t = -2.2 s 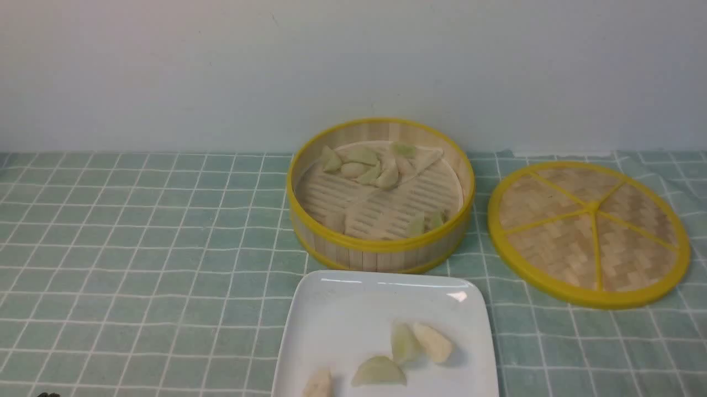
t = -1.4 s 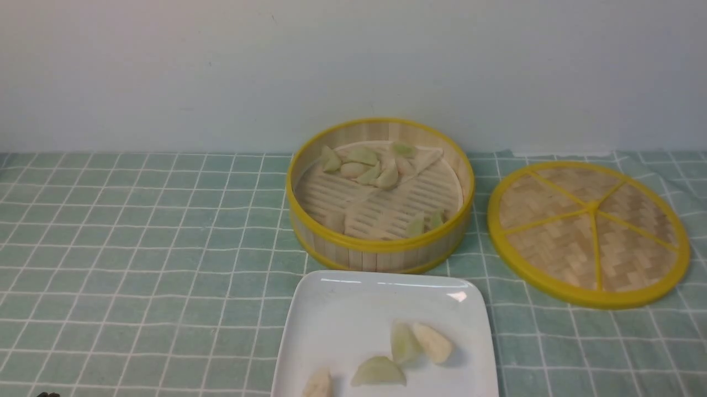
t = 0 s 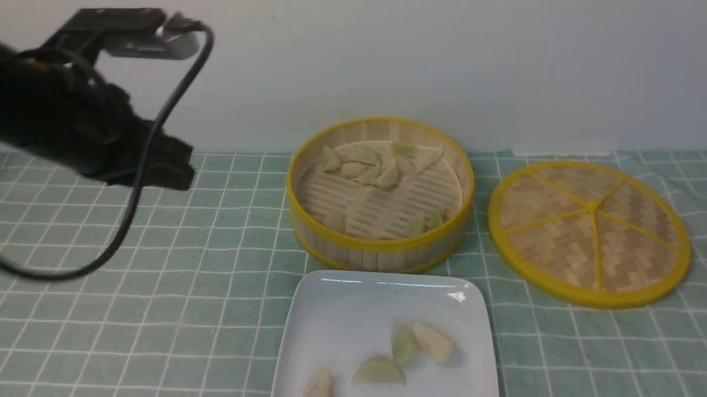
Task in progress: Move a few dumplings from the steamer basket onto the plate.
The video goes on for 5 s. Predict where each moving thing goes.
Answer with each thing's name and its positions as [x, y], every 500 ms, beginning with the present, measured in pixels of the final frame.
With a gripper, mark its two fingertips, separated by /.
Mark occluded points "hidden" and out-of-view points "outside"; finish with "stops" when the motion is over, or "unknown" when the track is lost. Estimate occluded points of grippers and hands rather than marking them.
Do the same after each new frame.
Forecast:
pale pink dumpling: [335, 224] [335, 224] [335, 224] hidden hidden [298, 309] [325, 339] [335, 353] stops
pale green dumpling: [435, 222] [435, 222] [435, 222] [435, 222] [435, 222] [435, 222] [435, 222] [435, 222] [435, 220] [438, 170] [446, 257]
robot's left gripper: [189, 174]/[189, 174] [332, 133]/[332, 133] [338, 180]/[339, 180] [323, 208]/[346, 222] [327, 153]/[337, 159] [296, 264]/[309, 271] [343, 323]/[354, 331] [332, 299]/[358, 315] [279, 241]/[279, 241] [237, 257]/[237, 257] [227, 266]/[227, 266]
robot's right gripper: outside outside outside outside outside [589, 165]/[590, 165] [462, 138]/[470, 135] [428, 203]/[457, 189] [434, 219]/[447, 213] [429, 147]/[430, 147] [445, 177]/[446, 177]

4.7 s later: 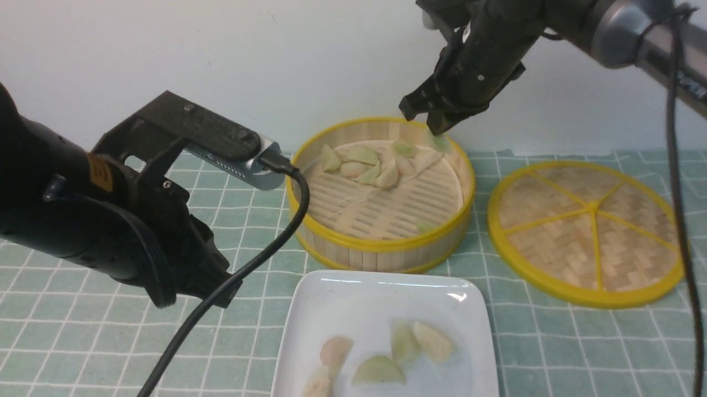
pale green dumpling: [440, 138] [451, 336] [413, 388] [403, 394] stops
robot's left gripper: [228, 264]/[228, 264] [231, 268]/[231, 268] [222, 266]/[222, 266] [154, 226]/[154, 226] [108, 165]/[108, 165] [103, 206]/[103, 206] [62, 278]/[62, 278] [25, 280]/[25, 280] outside stops
robot's right gripper: [437, 129]/[438, 128] [442, 308]/[443, 308] [416, 362]/[427, 354] [531, 187]/[534, 185] outside outside outside outside outside stops

